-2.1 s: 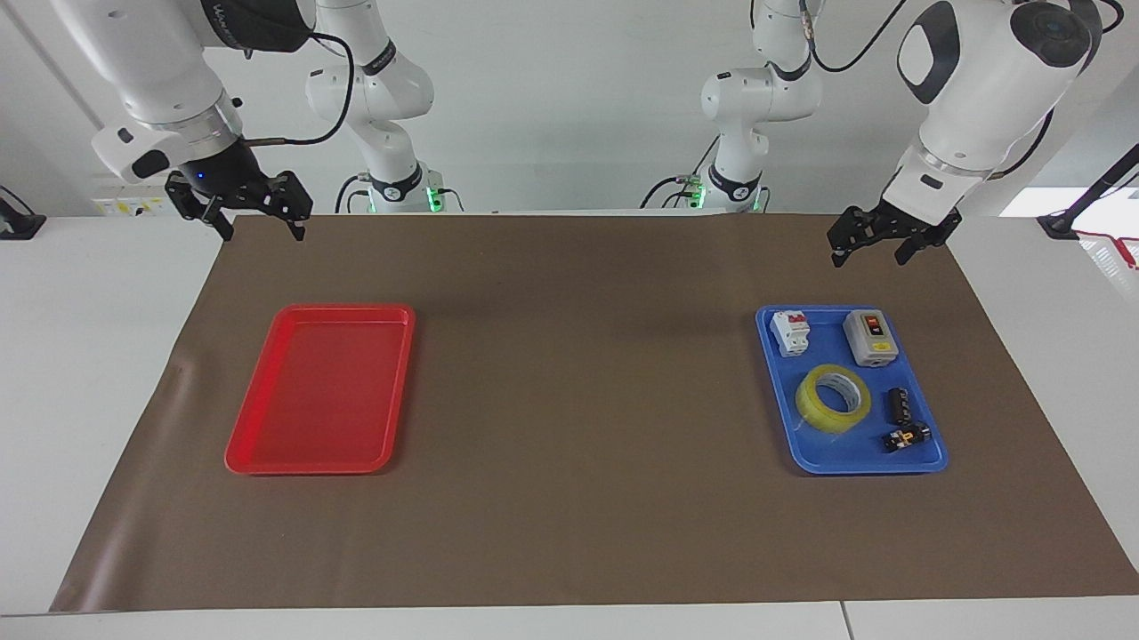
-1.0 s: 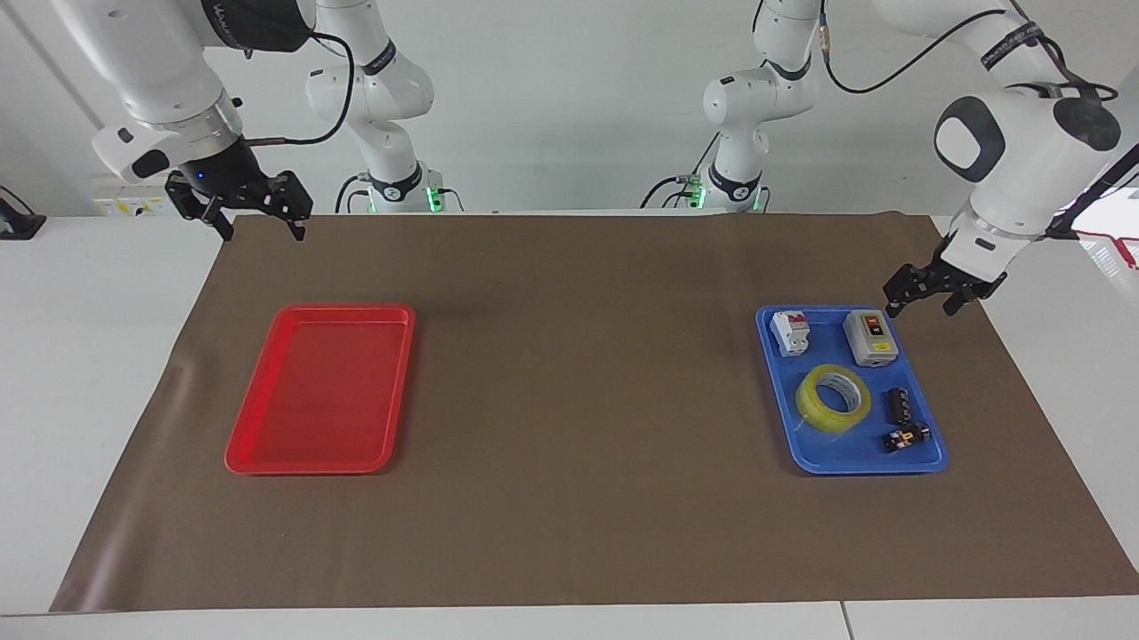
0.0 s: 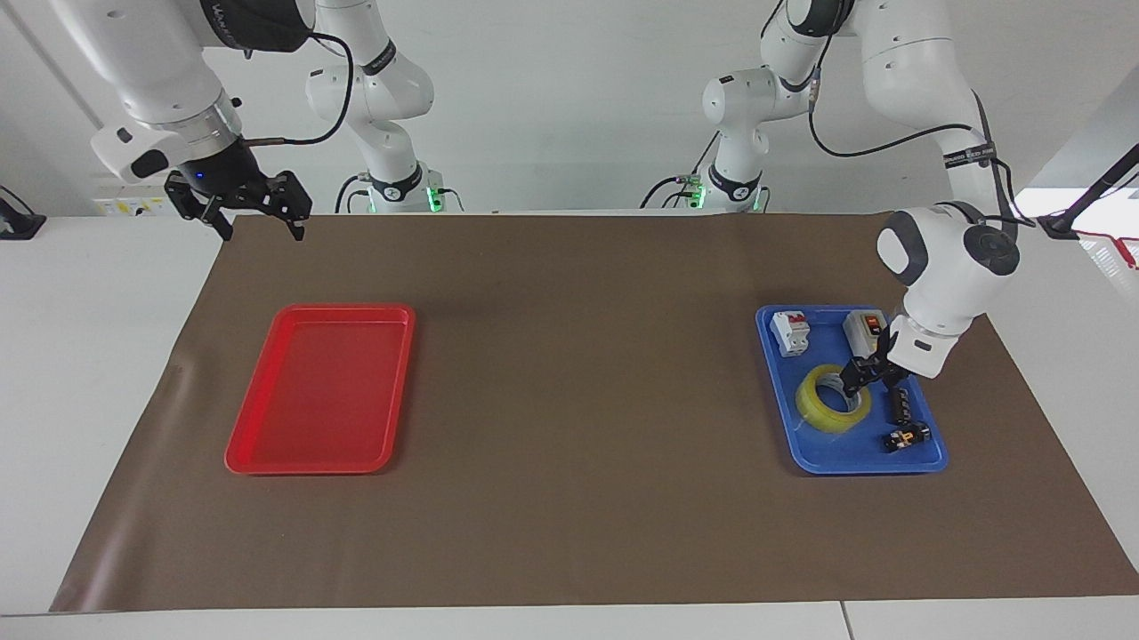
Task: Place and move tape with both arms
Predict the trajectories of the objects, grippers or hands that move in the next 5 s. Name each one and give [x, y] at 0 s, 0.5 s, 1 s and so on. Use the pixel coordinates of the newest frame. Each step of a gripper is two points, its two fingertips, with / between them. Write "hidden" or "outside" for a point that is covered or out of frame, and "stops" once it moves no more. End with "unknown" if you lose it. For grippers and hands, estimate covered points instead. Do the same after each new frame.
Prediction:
yellow tape roll: [833, 398] [833, 398] [829, 397] [806, 378] [644, 380] [585, 389] stops
robot's left gripper: [850, 394]/[887, 386] [848, 397]/[874, 391] [850, 396]/[859, 394] [826, 372]/[836, 368] [653, 367]/[663, 362] [601, 382]/[610, 377] [651, 381]/[692, 358] [826, 296]/[881, 284] [831, 271]/[886, 264] [835, 266]/[891, 259] [841, 259]/[897, 252]
robot's right gripper: [230, 234]/[296, 235] [228, 234]/[295, 235] [227, 234]/[294, 236] [225, 235]/[292, 236] [223, 238]/[290, 240] [226, 242]/[293, 243] [228, 242]/[294, 244] [291, 277]/[357, 271] [463, 355]/[520, 351] [536, 392]/[586, 386] [527, 407]/[575, 399]

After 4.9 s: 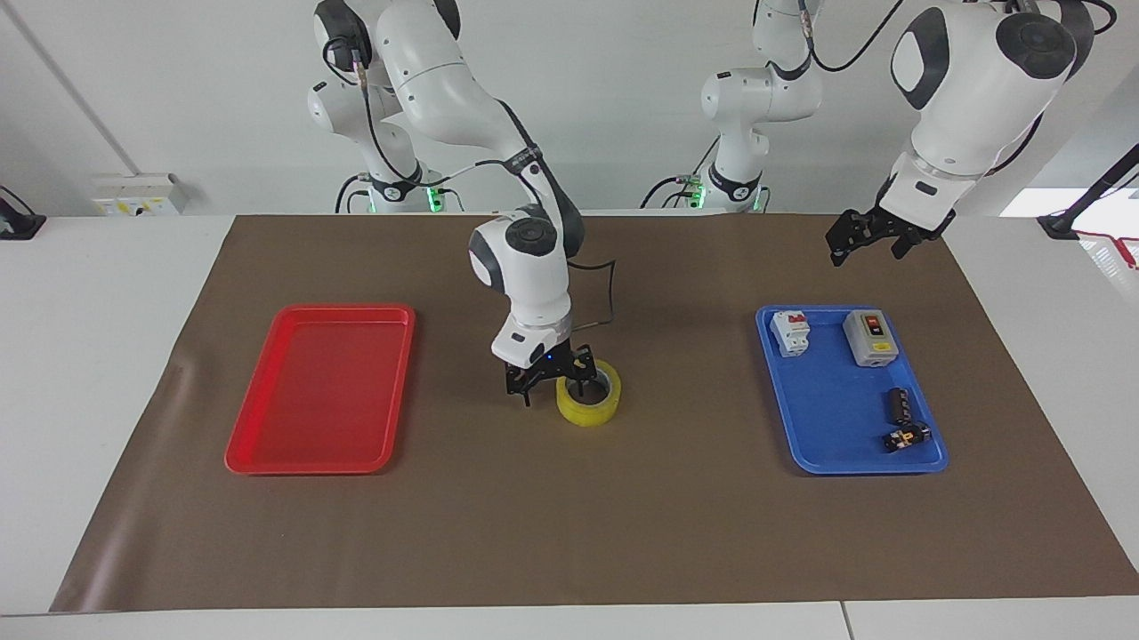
yellow tape roll: [587, 391] [585, 391] [546, 384] [421, 364] [321, 368] [331, 370] stops
robot's right gripper: [527, 407]/[576, 398] [541, 409]/[567, 404] [523, 402]/[535, 401] [361, 368]/[375, 366] [285, 383]/[298, 380] [297, 384]/[309, 381] [289, 386]/[313, 381] [262, 333]/[322, 330] [225, 248]/[291, 249] [221, 233]/[290, 233] [223, 236]/[292, 235]

